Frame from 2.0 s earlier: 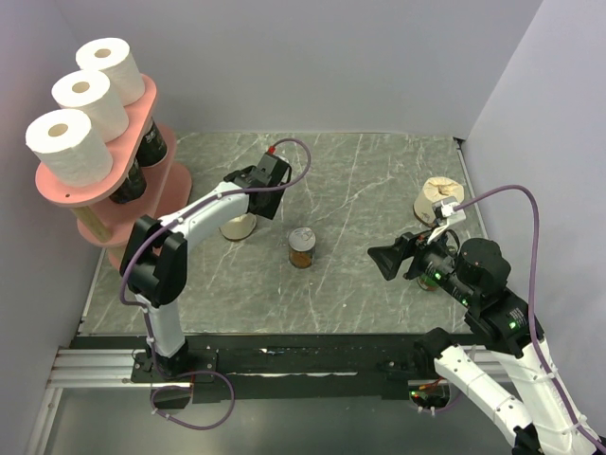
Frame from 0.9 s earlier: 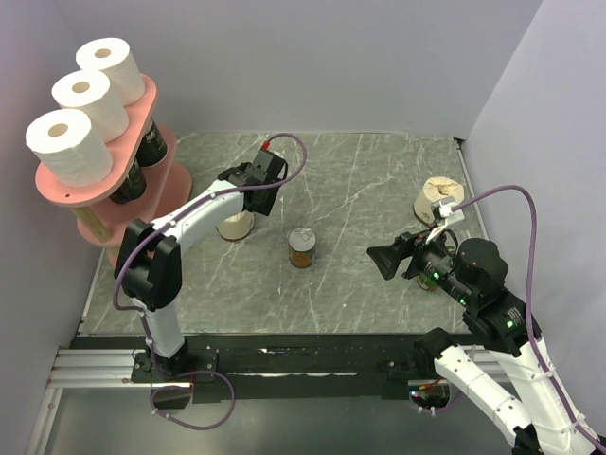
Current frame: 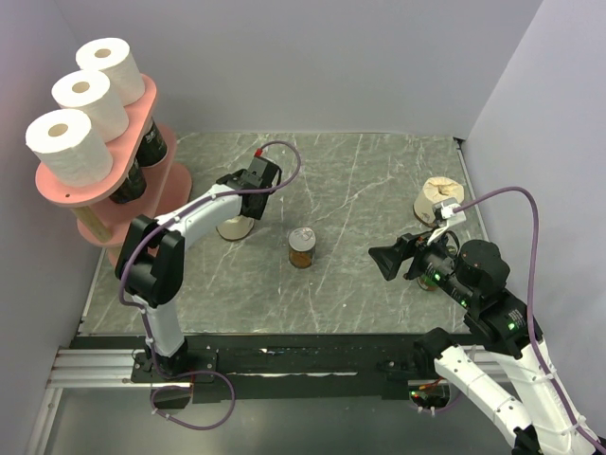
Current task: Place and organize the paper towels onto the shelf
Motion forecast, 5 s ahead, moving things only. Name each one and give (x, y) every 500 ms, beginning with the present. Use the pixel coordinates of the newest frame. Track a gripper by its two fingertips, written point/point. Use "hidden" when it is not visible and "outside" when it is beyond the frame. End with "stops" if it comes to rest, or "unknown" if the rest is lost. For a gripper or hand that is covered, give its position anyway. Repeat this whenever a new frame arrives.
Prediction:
beige wrapped paper roll: (235, 218) (235, 218) (209, 215) (187, 197) (179, 193) (178, 193) (177, 192) (177, 191) hidden hidden hidden
robot's left gripper: (235, 207)/(250, 213) (235, 208)/(248, 212) (213, 204)/(224, 208) (194, 189)/(205, 193) (177, 181)/(194, 189) (182, 173)/(202, 181) (185, 171)/(205, 178) (184, 202)/(195, 207) (175, 200)/(185, 205) (174, 191)/(185, 195) (209, 162)/(238, 169)
robot's right gripper: (371, 249)/(398, 239) (371, 249)/(398, 239) (372, 249)/(398, 238) (373, 248)/(401, 238) (373, 247)/(401, 237) (373, 246)/(402, 235) (374, 247)/(402, 236) (371, 248)/(399, 236) (370, 246)/(398, 235) (365, 242)/(393, 232) (369, 216)/(401, 212)

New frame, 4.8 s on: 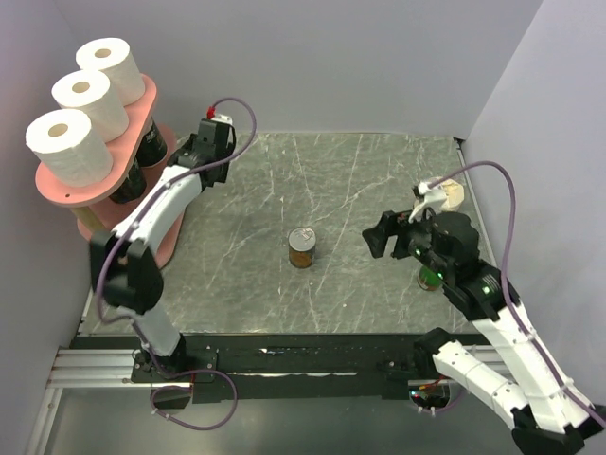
beige wrapped paper roll: (438, 201) (438, 202) (437, 204) (437, 204) (423, 199) (377, 184) (283, 191) (261, 206) (252, 217) stops
robot's left gripper: (196, 169)/(215, 174) (225, 193)/(256, 202) (226, 191)/(257, 199) (227, 192)/(258, 199) (224, 191)/(256, 198) (215, 188)/(248, 194) (202, 184)/(237, 188) (196, 184)/(231, 187) (183, 171)/(221, 174) (203, 166)/(240, 170) (245, 193)/(274, 201)
robot's right gripper: (364, 231)/(393, 225) (396, 192)/(429, 191) (418, 186)/(447, 187) (418, 183)/(444, 185) (418, 193)/(437, 194) (361, 176)/(373, 173) (265, 188)/(275, 181) (239, 206)/(250, 197) (231, 212)/(243, 201) (290, 200)/(309, 190) (323, 231)/(352, 215)

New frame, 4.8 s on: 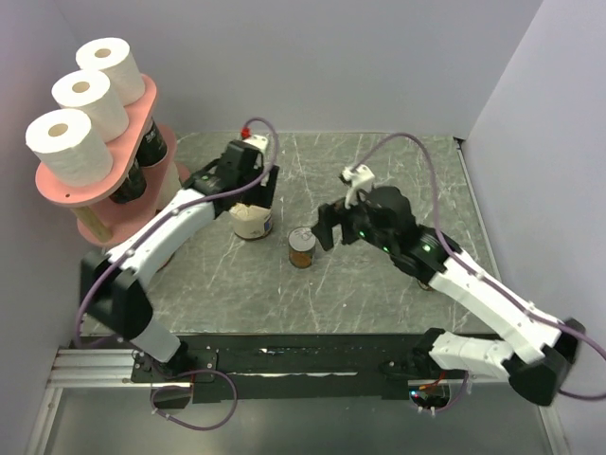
beige wrapped paper roll: (252, 217) (252, 217) (252, 217) (251, 218) (240, 223) (213, 230) (182, 229) (173, 228) (172, 227) (171, 227) (164, 225)
robot's left gripper: (237, 189)/(268, 197) (251, 193)/(276, 200) (255, 200)/(275, 206) (253, 205)/(272, 211) (248, 212)/(260, 215) (219, 221)/(230, 224) (187, 217)/(199, 219) (170, 213)/(186, 215) (166, 210)/(185, 213) (184, 206)/(202, 209) (189, 218)/(201, 222)
robot's right gripper: (313, 227)/(343, 212) (330, 233)/(360, 216) (330, 232)/(359, 215) (329, 233)/(358, 216) (331, 234)/(360, 216) (334, 237)/(362, 218) (333, 240)/(361, 221) (332, 239)/(358, 218) (336, 241)/(363, 221) (340, 243)/(366, 223) (341, 244)/(367, 223)

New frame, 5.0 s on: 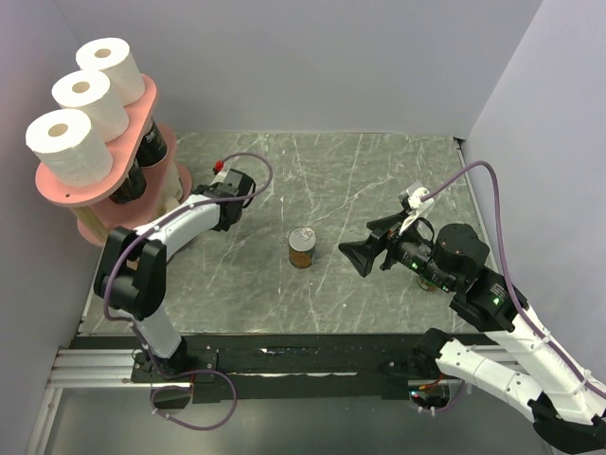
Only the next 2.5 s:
robot's left gripper: (189, 221)/(200, 224) (169, 233)/(180, 236) (157, 234)/(168, 236) (168, 229)/(180, 232) (209, 184)/(241, 188) (229, 195)/(259, 207)
robot's right gripper: (341, 244)/(367, 223) (343, 243)/(370, 222) (346, 242)/(373, 221) (346, 243)/(373, 223) (341, 229)/(373, 220) (344, 209)/(377, 209)

